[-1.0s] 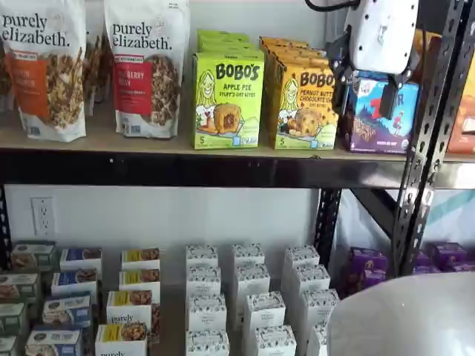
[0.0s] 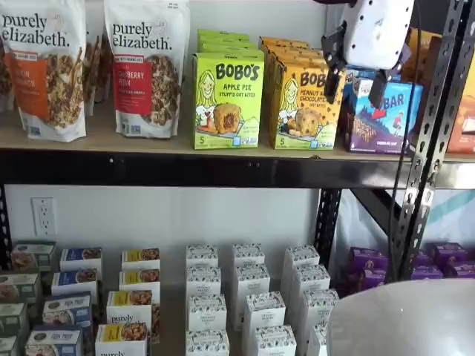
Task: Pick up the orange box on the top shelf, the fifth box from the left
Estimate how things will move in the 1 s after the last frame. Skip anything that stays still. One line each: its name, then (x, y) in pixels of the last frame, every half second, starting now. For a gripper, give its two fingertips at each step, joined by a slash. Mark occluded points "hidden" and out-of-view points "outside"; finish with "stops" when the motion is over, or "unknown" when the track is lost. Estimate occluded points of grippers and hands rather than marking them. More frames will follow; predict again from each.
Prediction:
gripper: (330, 101)/(376, 106) (317, 76)/(359, 81) (310, 62)/(351, 67)

